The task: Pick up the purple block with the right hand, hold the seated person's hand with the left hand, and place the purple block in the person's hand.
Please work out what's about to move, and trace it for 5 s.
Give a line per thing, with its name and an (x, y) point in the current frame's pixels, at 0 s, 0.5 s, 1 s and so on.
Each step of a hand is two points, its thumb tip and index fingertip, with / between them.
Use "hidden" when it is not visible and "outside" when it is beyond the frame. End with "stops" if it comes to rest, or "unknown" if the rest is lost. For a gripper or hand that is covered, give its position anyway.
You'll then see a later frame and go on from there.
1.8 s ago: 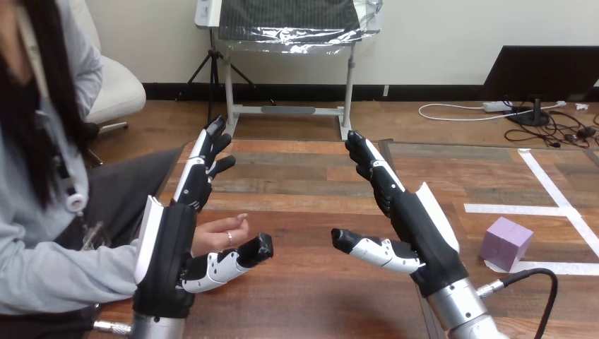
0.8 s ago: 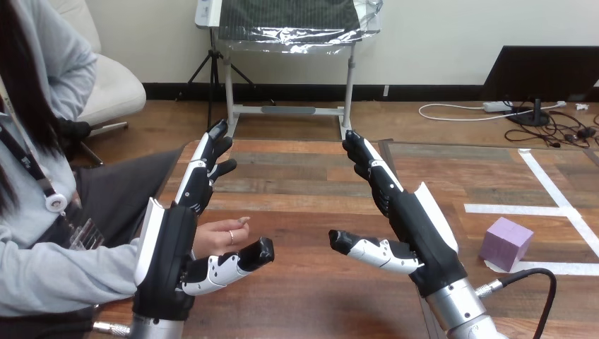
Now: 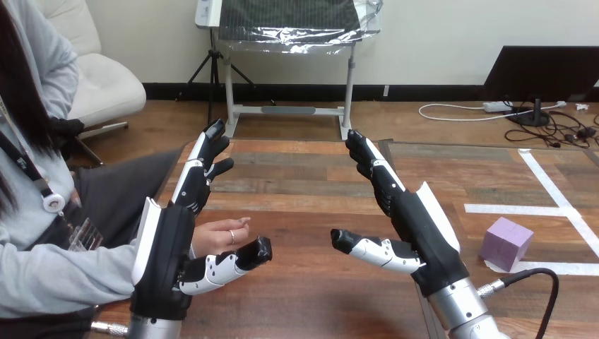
left robot hand: (266, 247)/(220, 123) (262, 246)/(219, 124) (260, 247)/(216, 126) (258, 248)/(213, 127) (258, 248)/(212, 127) (259, 250)/(213, 128) (260, 252)/(215, 129) (259, 252)/(215, 128) (259, 254)/(214, 130) (257, 257)/(211, 134) (254, 258)/(209, 136)
right robot hand: (334, 238)/(351, 133) (341, 230)/(359, 128) (363, 199)/(391, 92) (383, 170)/(419, 60) (400, 155)/(435, 50) (422, 155)/(458, 68) (445, 156)/(480, 86) (454, 176)/(486, 115) (460, 188)/(493, 132) (463, 200)/(496, 143) (463, 212)/(494, 154)

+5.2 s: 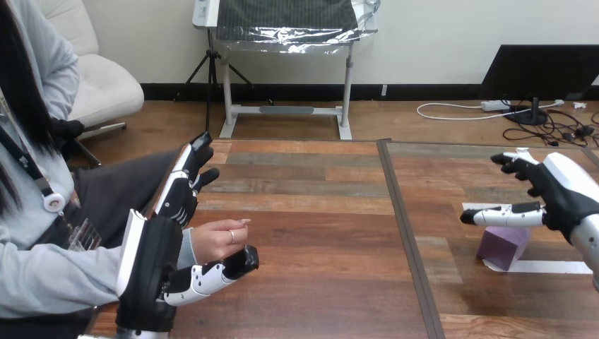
right robot hand: (463, 217)/(493, 158) (466, 232)/(494, 173) (466, 246)/(493, 190) (467, 257)/(492, 200) (474, 266)/(496, 205) (489, 266)/(508, 209) (505, 263)/(520, 219) (513, 257)/(531, 232) (522, 257)/(540, 236) stops

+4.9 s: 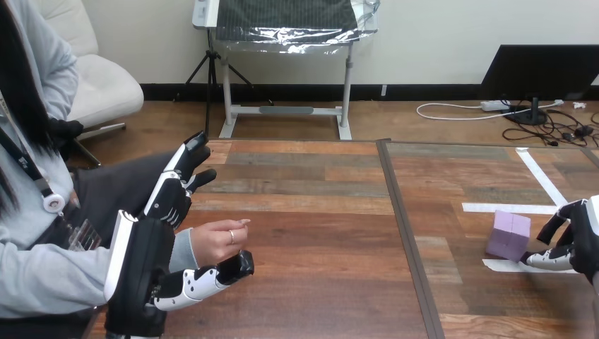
purple block: (508, 236) (508, 236) (508, 236) (508, 236) (505, 236) (495, 230) (484, 224) (477, 220) stops
right robot hand: (523, 258)/(541, 239) (522, 259)/(540, 241) (522, 255)/(540, 234) (522, 256)/(546, 234) (493, 244)/(531, 229) (478, 230)/(520, 191) (462, 216)/(509, 152) (453, 194)/(504, 113) (457, 170)/(512, 88) (464, 171)/(520, 91) (467, 177)/(523, 103)

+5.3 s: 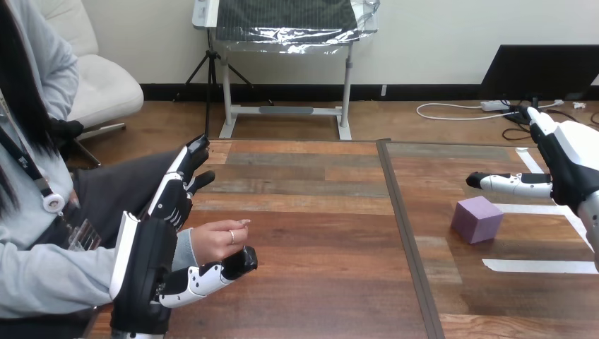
left robot hand: (252, 258)/(205, 139) (252, 259)/(205, 139) (253, 259)/(206, 139) (255, 259)/(208, 139) (256, 260)/(210, 140) (256, 261)/(210, 141) (252, 262)/(207, 142) (251, 265)/(205, 143) (247, 270)/(198, 146) stops
right robot hand: (469, 180)/(525, 111) (465, 182)/(522, 116) (454, 181)/(511, 120) (440, 174)/(497, 115) (438, 176)/(496, 120) (441, 183)/(498, 127) (437, 189)/(493, 134) (430, 195)/(484, 141) (431, 200)/(485, 145) (430, 207)/(482, 153) (427, 218)/(477, 170)

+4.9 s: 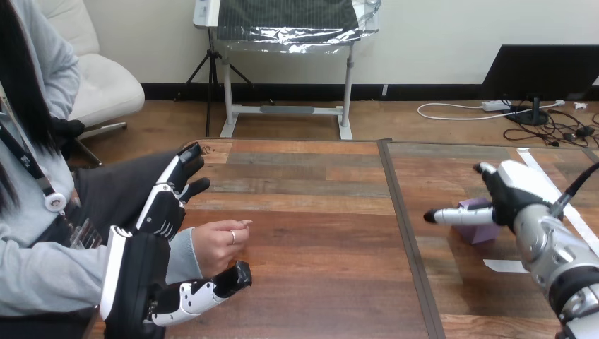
purple block: (477, 220) (477, 220) (474, 225) (471, 229) (467, 235) (469, 237) (469, 237) (465, 233) (459, 223) (453, 214) (442, 205)
left robot hand: (246, 273)/(197, 145) (242, 274)/(194, 146) (240, 278)/(193, 150) (238, 282)/(193, 154) (237, 280)/(192, 150) (236, 282)/(192, 149) (234, 288)/(191, 156) (236, 288)/(192, 157) (238, 288)/(193, 157) (245, 288)/(200, 160) (252, 287)/(203, 161)
right robot hand: (427, 216)/(476, 168) (428, 224)/(477, 182) (431, 232)/(473, 192) (434, 240)/(468, 202) (441, 252)/(469, 211) (446, 258)/(472, 213) (446, 258)/(472, 213) (442, 251)/(469, 208) (434, 243)/(463, 199) (429, 233)/(458, 192) (418, 224)/(448, 181)

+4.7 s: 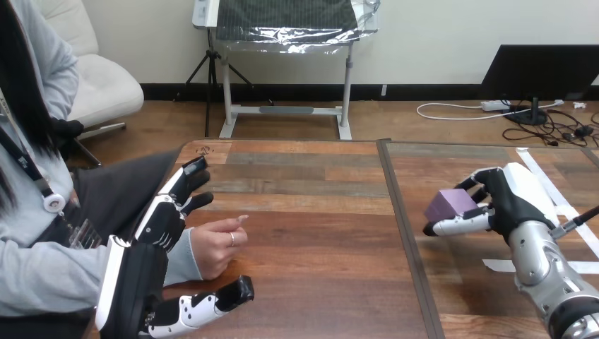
purple block: (451, 211) (436, 200) (424, 186) (408, 176) (397, 170) (393, 171) (389, 172) (384, 172) (378, 169) (374, 171) (371, 172)
left robot hand: (248, 288)/(203, 160) (255, 287)/(202, 162) (250, 279)/(195, 169) (243, 278)/(189, 176) (232, 280)/(187, 178) (217, 281)/(187, 184) (202, 283)/(186, 189) (189, 284)/(185, 195) (182, 287)/(183, 203) (181, 295)/(182, 219) (179, 294)/(177, 228)
right robot hand: (427, 229)/(456, 188) (412, 220)/(443, 176) (399, 206)/(427, 161) (385, 197)/(411, 152) (373, 192)/(397, 146) (369, 193)/(391, 147) (365, 195)/(386, 148) (361, 195)/(380, 149) (357, 194)/(373, 147) (352, 197)/(368, 148) (349, 199)/(364, 150)
human hand with ring: (246, 217)/(246, 237) (248, 221)/(246, 238) (249, 222)/(246, 239) (250, 222)/(247, 239) (250, 222)/(247, 239) (253, 225)/(249, 241) (257, 227)/(251, 243) (260, 231)/(253, 246) (263, 238)/(253, 251) stops

